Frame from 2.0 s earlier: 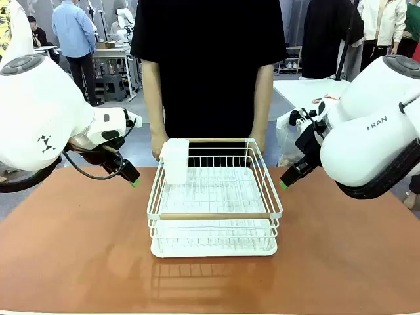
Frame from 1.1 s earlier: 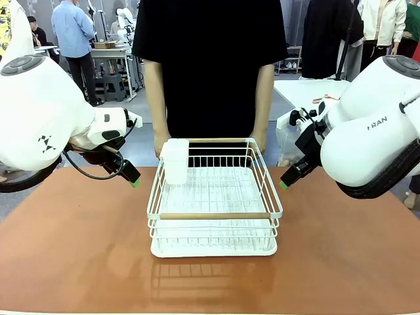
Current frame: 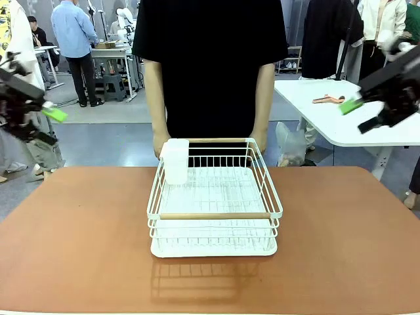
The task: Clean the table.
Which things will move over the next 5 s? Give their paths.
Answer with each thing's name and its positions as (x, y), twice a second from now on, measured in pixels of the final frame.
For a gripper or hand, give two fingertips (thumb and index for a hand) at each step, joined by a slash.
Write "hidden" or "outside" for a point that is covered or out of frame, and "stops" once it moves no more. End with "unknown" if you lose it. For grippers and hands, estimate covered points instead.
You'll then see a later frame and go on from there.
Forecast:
pink lint roller: (329, 98) (329, 98) (329, 98) (329, 98) (329, 98) (330, 97) (330, 94) (330, 91) (321, 98) (256, 106) (204, 88)
hand on the left: (167, 154)/(162, 160) (165, 156)/(161, 161) (164, 156)/(159, 162) (163, 157)/(159, 163) (166, 158)/(162, 164) (188, 156)/(184, 162) (230, 150)/(224, 157) (271, 144)/(264, 152) (299, 110)/(295, 117) (267, 100)/(266, 110) (204, 87)/(199, 94)
hand on the right: (253, 149)/(257, 156) (251, 150)/(255, 157) (248, 149)/(252, 156) (246, 148)/(250, 155) (259, 136)/(264, 142) (289, 114)/(293, 118) (308, 103)/(309, 108) (327, 91)/(325, 97) (316, 91)/(318, 94) (268, 84)/(268, 94) (206, 74)/(204, 83)
robot's left gripper: (63, 122)/(56, 143) outside outside stops
robot's right gripper: (361, 130)/(346, 110) outside outside outside stops

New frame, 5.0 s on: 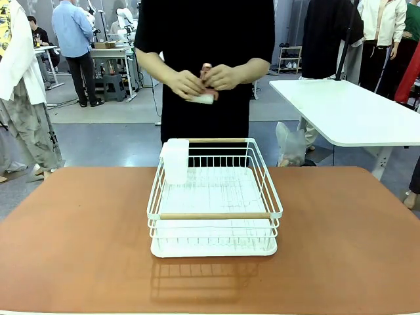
pink lint roller: (204, 88) (130, 93) (101, 117) (90, 122) (89, 117) (83, 116) (76, 116) (72, 119) stops
hand on the left: (204, 87)/(199, 94) (121, 89)/(114, 98) (95, 111)/(83, 114) (86, 114)/(72, 114) (85, 109)/(70, 109) (78, 107)/(64, 108) (71, 108)/(56, 109) (68, 111)/(53, 112) stops
hand on the right: (206, 74)/(204, 83) (208, 130)/(212, 138) (245, 145)/(249, 153) (262, 154)/(265, 161) (262, 155)/(265, 162) (256, 152)/(260, 159) (250, 150)/(254, 158) stops
robot's left gripper: outside outside outside outside (9, 88)/outside (27, 74)/(4, 109) (48, 78)/(25, 111) (55, 90)/(34, 121) (56, 90)/(36, 122) (57, 89)/(37, 122) (54, 107)/(53, 109)

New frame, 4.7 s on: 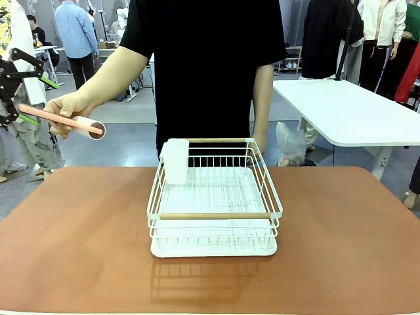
white wire dish rack: (214, 200) (214, 200) (214, 200) (214, 200) (214, 200) (214, 200) (214, 200) (214, 199) (216, 188) (224, 150) (228, 113)
hand on the left: (64, 115)/(51, 116) (65, 111)/(52, 113) (66, 108)/(53, 111) (92, 123)/(81, 126) (144, 154)/(138, 159) (150, 156)/(147, 160) (156, 157)/(155, 162) (161, 165)/(154, 175) (166, 151)/(157, 162) (172, 125)/(164, 137) (178, 103)/(169, 116)
hand on the right: (251, 151)/(255, 159) (250, 151)/(253, 159) (249, 152)/(251, 159) (248, 152)/(250, 160) (248, 152)/(251, 161) (254, 153)/(257, 160) (259, 153)/(264, 160) (261, 164)/(269, 174) (241, 156)/(261, 163) (247, 129)/(266, 138) (251, 103)/(270, 114)
robot's left gripper: (57, 92)/(41, 120) (58, 97)/(46, 117) (56, 104)/(52, 111) stops

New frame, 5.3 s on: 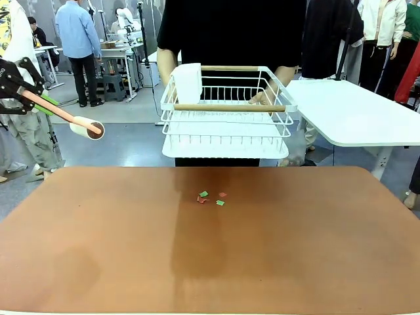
pink lint roller: (70, 117) (65, 125) (78, 143) (95, 163) (111, 180) (121, 187) (130, 194) (135, 193) (137, 191) (142, 192) (156, 192)
white wire dish rack: (226, 114) (228, 108) (221, 101) (211, 95) (204, 90) (207, 88) (209, 87) (207, 86) (205, 85) stops
hand on the left: (178, 100)/(169, 113) (180, 96)/(171, 109) (177, 92)/(169, 103) (173, 87)/(165, 97) (170, 83)/(163, 92) (173, 83)/(165, 92) (175, 83)/(168, 92) (174, 82)/(166, 91) (171, 81)/(164, 90) stops
hand on the right: (249, 102)/(269, 113) (249, 96)/(265, 107) (241, 92)/(256, 101) (230, 87)/(244, 96) (222, 83)/(236, 91) (226, 83)/(240, 91) (229, 83)/(243, 91) (228, 82)/(242, 90) stops
robot's left gripper: (56, 106)/(52, 113) (50, 111)/(45, 117) (72, 130)/(67, 135) (89, 158)/(85, 163) (98, 165)/(94, 170) (101, 168)/(97, 172) (120, 181)/(116, 185) (127, 181)/(123, 185) (125, 180)/(122, 185) (132, 182)/(129, 185) (147, 181)/(143, 185)

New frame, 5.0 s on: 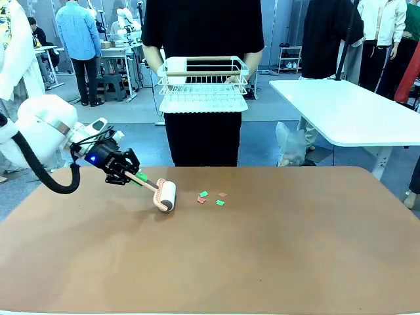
pink lint roller: (156, 192) (180, 194) (202, 195) (222, 196) (233, 194) (225, 180) (177, 167) (140, 166) (135, 168) (138, 171) (143, 175)
green paper scrap: (203, 194) (203, 194) hidden (240, 186) hidden hidden (190, 163) (164, 162) (158, 163) hidden hidden
green paper scrap: (220, 203) (220, 203) hidden hidden (244, 190) (234, 175) (189, 162) (152, 161) (146, 163) (149, 166) (153, 170)
red paper scrap: (201, 199) (201, 199) hidden (238, 192) hidden hidden hidden hidden hidden hidden hidden
robot's left gripper: (147, 181)/(143, 185) (170, 184)/(166, 188) (193, 184)/(189, 188) (213, 185)/(209, 189) (227, 184)/(223, 188) (219, 171)/(215, 175) (167, 153)/(164, 158) (125, 156)/(122, 161) (125, 158)/(122, 163) (129, 159)/(127, 163) (136, 166)/(133, 170)

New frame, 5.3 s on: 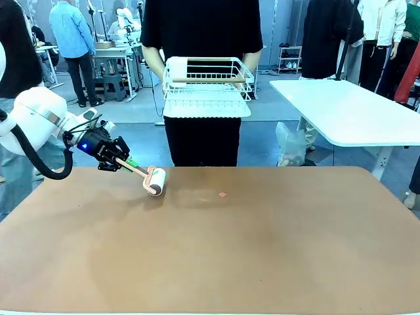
pink lint roller: (146, 177) (156, 182) (184, 182) (211, 183) (228, 185) (236, 182) (203, 162) (155, 150) (99, 145) (84, 146) (81, 147)
white wire dish rack: (207, 88) (207, 88) (207, 88) (207, 87) (206, 88) (206, 88) (205, 88) (201, 89) (199, 90) (201, 91) (203, 92)
green paper scrap: hidden hidden (200, 171) hidden hidden (254, 176) (224, 157) (179, 146) (126, 140) (111, 140) (108, 141)
green paper scrap: (156, 172) (170, 177) hidden hidden hidden hidden hidden hidden hidden hidden hidden
red paper scrap: (222, 194) (222, 194) (222, 194) hidden hidden (243, 185) (211, 164) (165, 153) (110, 149) (96, 150) (93, 152)
robot's left gripper: (137, 167)/(134, 171) (147, 172)/(144, 176) (176, 173)/(172, 177) (203, 174)/(199, 178) (221, 175)/(217, 179) (228, 172)/(223, 176) (192, 147)/(188, 152) (147, 138)/(143, 142) (89, 130)/(84, 135) (71, 135)/(66, 139) (72, 134)/(67, 139)

